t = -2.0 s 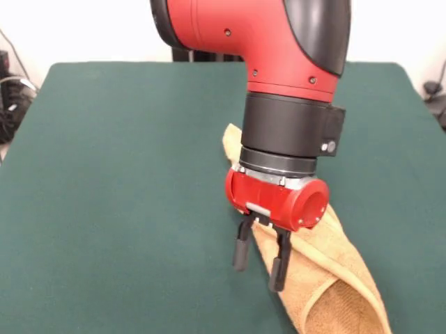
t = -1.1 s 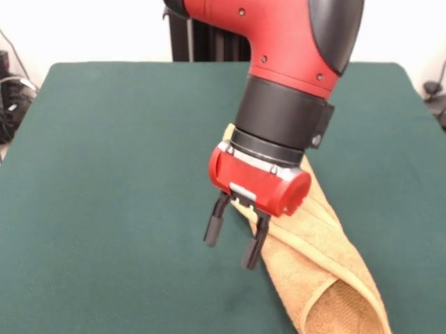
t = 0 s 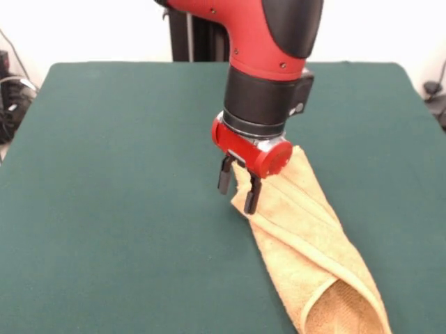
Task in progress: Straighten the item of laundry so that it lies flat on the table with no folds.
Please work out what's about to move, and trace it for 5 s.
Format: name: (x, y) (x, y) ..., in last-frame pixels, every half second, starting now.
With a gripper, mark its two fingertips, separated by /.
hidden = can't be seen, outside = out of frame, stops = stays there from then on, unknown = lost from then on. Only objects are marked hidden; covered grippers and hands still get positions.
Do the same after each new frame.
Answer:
orange towel: (303, 235) (304, 237) (305, 237) (312, 238) (335, 238) (343, 236) (344, 236) (342, 236) (344, 236) stops
gripper: (245, 219)/(226, 203) (252, 229)/(235, 213) (251, 232)/(235, 217) (259, 229)/(258, 228) (283, 229)/(282, 229) (307, 227)/(291, 217) (306, 231)/(284, 218) (293, 226)/(292, 226) (298, 223)/(297, 223) (313, 227)/(291, 214) (315, 223)/(293, 210)

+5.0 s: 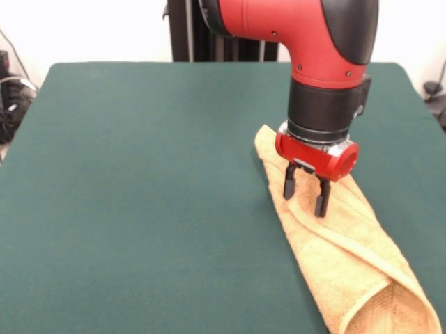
orange towel: (346, 236) (346, 236) (346, 236) (346, 236) (347, 235) (357, 232) (374, 231) (376, 234) (383, 228) (387, 232) (387, 232)
gripper: (315, 223)/(293, 210) (317, 221)/(294, 207) (316, 220)/(294, 207) (304, 214)/(304, 214) (310, 206)/(310, 206) (363, 175)/(363, 175) (418, 170)/(418, 170) (416, 175)/(416, 175) (427, 174)/(426, 173) outside/(429, 164) outside

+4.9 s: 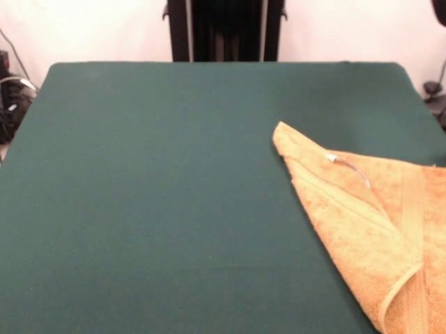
gripper: outside outside (441, 109)/(439, 92) (407, 29)/(409, 19) (435, 86)/(429, 75) (395, 122)/(392, 107) (303, 132)/(307, 116) (287, 139)/(292, 123) (349, 179)/(348, 160) (372, 226)/(368, 204) (345, 256)/(332, 232)

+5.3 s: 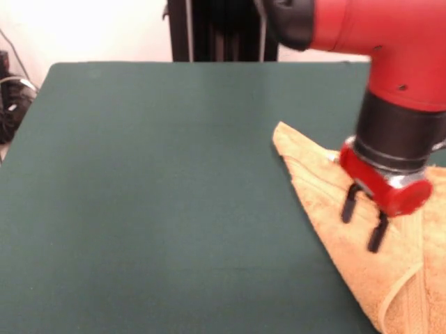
gripper: (356, 258)/(338, 235) outside/(432, 226) outside outside/(427, 230) (418, 238)/(380, 225) outside/(408, 228) outside/(414, 218) (420, 210)/(386, 202) (409, 208)/(376, 200) (403, 211)/(370, 204) (388, 218)/(357, 212)

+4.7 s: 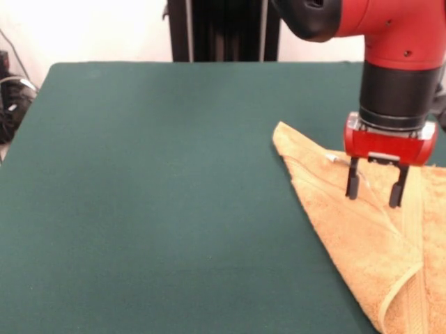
orange towel: (387, 232) (387, 232) (387, 232) (391, 231) (391, 231) (385, 232) (367, 234) (339, 233) (331, 232) (325, 231) (323, 231)
gripper: (393, 214)/(361, 207) (387, 225)/(356, 219) (388, 230)/(357, 225) (384, 229)/(365, 227) (377, 228)/(377, 228) (363, 222)/(363, 222) (292, 214)/(292, 214) (251, 207)/(251, 207) (239, 217)/(239, 217) (223, 231)/(203, 224) (172, 236)/(156, 228)

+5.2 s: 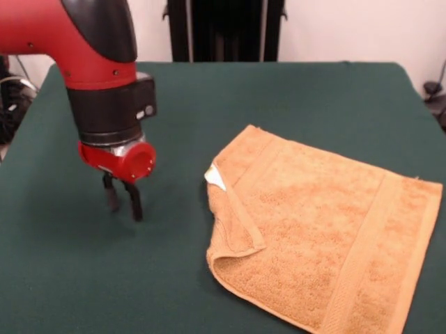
gripper: (144, 232)/(127, 223) (175, 215)/(154, 207) (222, 210)/(199, 203) (240, 215)/(218, 208) (274, 218)/(251, 212) (274, 214)/(250, 206) (225, 228)/(225, 228) (226, 242)/(205, 232) (236, 222)/(212, 211) (251, 180)/(223, 168) (264, 222)/(237, 211)

